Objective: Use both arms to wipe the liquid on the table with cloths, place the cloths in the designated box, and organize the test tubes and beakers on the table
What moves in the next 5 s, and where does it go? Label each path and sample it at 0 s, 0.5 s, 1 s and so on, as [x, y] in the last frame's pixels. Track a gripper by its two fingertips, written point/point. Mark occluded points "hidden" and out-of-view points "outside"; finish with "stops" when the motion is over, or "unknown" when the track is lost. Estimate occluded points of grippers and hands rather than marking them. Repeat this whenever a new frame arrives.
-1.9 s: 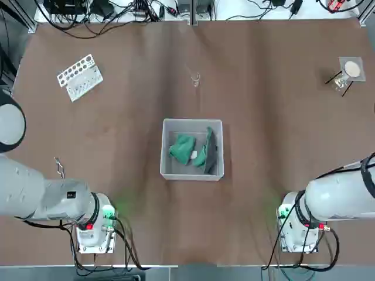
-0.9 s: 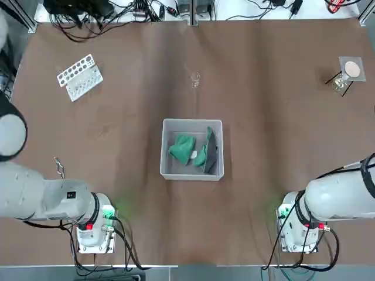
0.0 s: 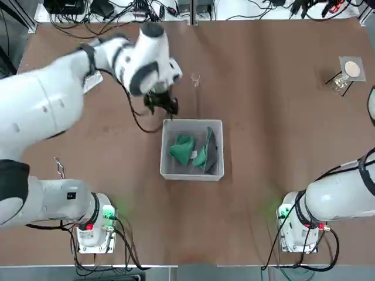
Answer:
green cloth: [182, 149] [182, 149] [182, 149] [181, 146] [179, 143] [178, 140] [169, 112] [149, 87] [142, 91] [144, 103] [144, 111]
left gripper: [152, 114]/[172, 119] [166, 135]/[185, 139] [171, 142]/[188, 145] [173, 139]/[186, 141] [176, 137]/[183, 138] [178, 135]/[181, 135] [170, 106]/[173, 107] [147, 79]/[150, 80] [139, 84]/[142, 84] [142, 97]/[145, 97] [143, 106]/[146, 105]
right gripper: [302, 18]/[323, 16] [269, 46]/[286, 44] [252, 66]/[267, 64] [250, 66]/[265, 65] [248, 67]/[264, 65] [246, 67]/[262, 66] [226, 73]/[243, 75] [209, 97]/[225, 100] [200, 122]/[216, 125] [200, 138]/[213, 140] [205, 141]/[210, 142]

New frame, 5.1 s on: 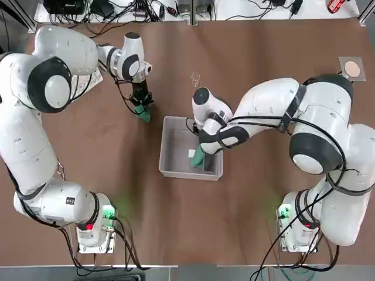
green cloth: [143, 112] [127, 121] [105, 134] [89, 135] [90, 124] [121, 104] [148, 85] [156, 80] [173, 121] [171, 138] [173, 145]
green and grey cloth: [204, 153] [204, 150] [212, 121] [239, 96] [259, 90] [275, 99] [289, 99] [283, 107] [270, 122] [276, 118] [291, 110]
left gripper: [142, 107]/[145, 106] [127, 116]/[130, 115] [106, 128]/[109, 128] [90, 129]/[93, 128] [90, 119]/[93, 118] [120, 97]/[123, 96] [146, 80]/[149, 79] [154, 71]/[157, 71] [172, 112]/[175, 113] [170, 130]/[173, 132] [169, 122]/[181, 124]
right gripper: [206, 140]/[209, 141] [207, 133]/[210, 134] [216, 102]/[219, 102] [245, 76]/[247, 77] [266, 72]/[268, 72] [283, 83]/[286, 85] [298, 87]/[300, 89] [288, 93]/[291, 95] [277, 108]/[279, 109] [284, 104]/[287, 105] [299, 94]/[302, 95]

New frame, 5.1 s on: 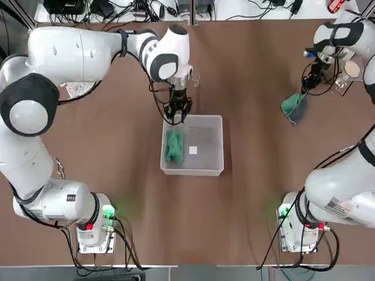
green and grey cloth: [295, 108] [292, 108] [290, 109] [288, 110] [289, 112] [287, 116] [276, 120] [260, 121] [240, 126] [220, 130] [202, 150]
left gripper: [169, 119]/[183, 122] [168, 101]/[182, 101] [166, 83]/[181, 80] [167, 68]/[181, 63] [174, 68]/[186, 63] [179, 69]/[189, 63] [180, 71]/[190, 66] [182, 72]/[190, 68] [183, 72]/[189, 68] stops
right gripper: [303, 92]/[306, 93] [300, 93]/[303, 94] [297, 94]/[300, 95] [293, 95]/[296, 97] [287, 99]/[290, 100] [279, 103]/[281, 104] [267, 104]/[270, 106] [253, 105]/[256, 106] [233, 110]/[237, 111] [214, 115]/[217, 117] [197, 127]/[207, 132]

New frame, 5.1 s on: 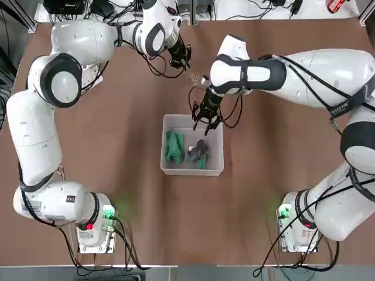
small glass beaker: [196, 80] [196, 79] [196, 78] [196, 78] [196, 78] [196, 78] [196, 78] [196, 78] [196, 78] [204, 66] [225, 52]
clear glass test tube: [192, 74] [191, 66] [180, 56] [153, 49] [119, 47] [81, 51] [74, 55] [67, 59] [60, 63] [62, 63] [66, 65]
left gripper: [185, 70]/[189, 67] [184, 63]/[188, 60] [174, 52]/[177, 50] [148, 45]/[151, 43] [115, 43]/[118, 41] [77, 46]/[81, 45] [70, 51]/[74, 49] [62, 55]/[66, 54] [55, 59]/[59, 58] [56, 58]/[61, 57] [57, 60]/[64, 58]
right gripper: [194, 130]/[206, 135] [206, 89]/[220, 94] [214, 71]/[220, 75] [210, 70]/[210, 78] [204, 67]/[203, 82] [203, 66]/[202, 83] [199, 69]/[199, 83] [196, 72]/[195, 83] [192, 76]/[192, 83] [200, 62]/[200, 69] [221, 48]/[221, 55]

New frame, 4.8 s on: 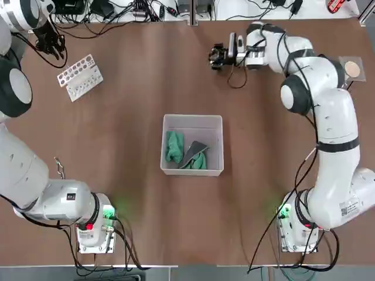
small glass beaker: [213, 57] [243, 44] [278, 34] [313, 36] [335, 47] [346, 57] [351, 64] [351, 67] stops
clear glass test tube: [64, 63] [69, 68] stops
left gripper: [59, 59]/[63, 58] [54, 60]/[66, 57] [49, 42]/[64, 38] outside outside outside outside outside outside outside outside
right gripper: [210, 53]/[209, 60] [239, 40]/[238, 47] [273, 32]/[272, 39] [308, 34]/[307, 42] [330, 44]/[329, 51] [343, 54]/[342, 61] [348, 60]/[348, 67] [348, 63]/[348, 70] [351, 65]/[350, 74] [355, 66]/[355, 77] [360, 67]/[359, 81]

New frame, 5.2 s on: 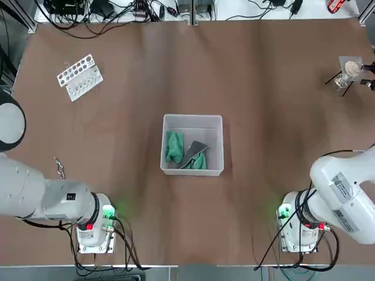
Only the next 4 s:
right gripper: [362, 67]/[360, 83] [370, 63]/[369, 78] [346, 35]/[349, 48] [292, 8]/[300, 12] [297, 7]/[304, 10] [303, 5]/[308, 7] [308, 4]/[311, 6] [312, 6]/[315, 8] [314, 7]/[317, 9]

